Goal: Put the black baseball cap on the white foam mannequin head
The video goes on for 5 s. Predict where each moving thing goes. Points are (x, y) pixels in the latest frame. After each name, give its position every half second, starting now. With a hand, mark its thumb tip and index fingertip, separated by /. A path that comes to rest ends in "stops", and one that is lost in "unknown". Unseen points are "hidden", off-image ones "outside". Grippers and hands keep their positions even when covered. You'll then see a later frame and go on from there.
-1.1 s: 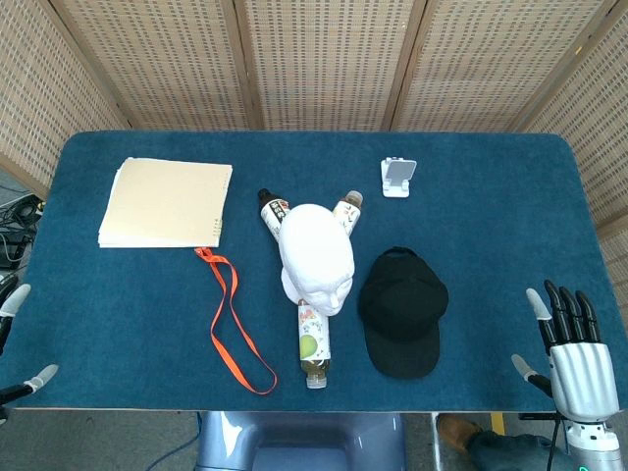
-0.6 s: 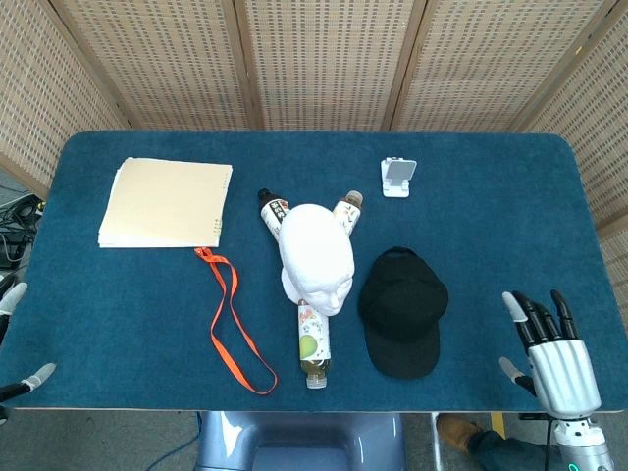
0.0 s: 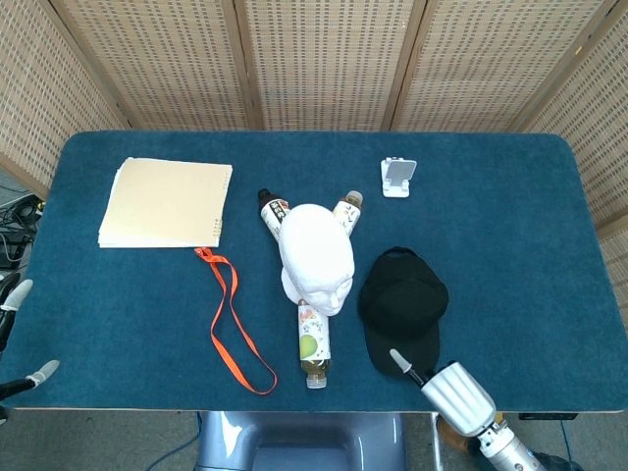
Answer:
black baseball cap: (402, 311) (402, 311) (402, 310) (399, 306) (400, 298) (402, 275) (402, 255) (402, 235) (402, 198) (380, 176) (337, 199)
right robot hand: (416, 381)/(394, 352) (393, 377)/(369, 356) (386, 366)/(364, 346) (385, 355)/(370, 339) (385, 344)/(377, 333) (389, 318)/(382, 307) (390, 294)/(385, 287) (409, 265)/(408, 256) (431, 228)/(435, 216) (425, 219)/(429, 206) (389, 248)/(390, 236)

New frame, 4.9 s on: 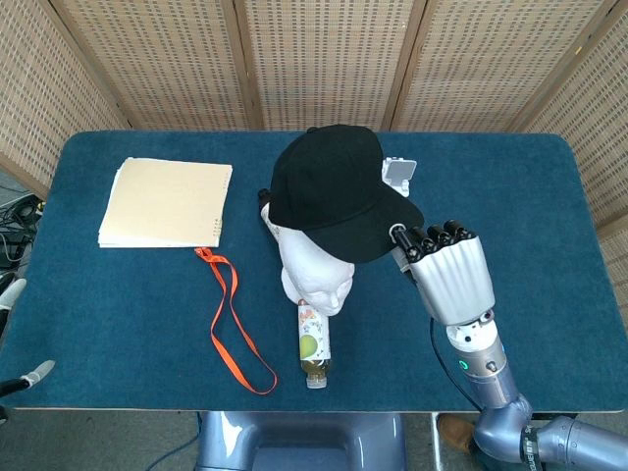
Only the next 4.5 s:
black baseball cap: (341, 193) (322, 222) (322, 243) (322, 248) (323, 251) stops
right robot hand: (394, 242)/(396, 231) (370, 269)/(364, 258) (363, 284)/(356, 275) (364, 288)/(358, 279) (363, 291)/(357, 284) (363, 296)/(357, 290) (366, 301)/(359, 294) (396, 314)/(382, 296) (472, 326)/(459, 281) (521, 320)/(523, 258)

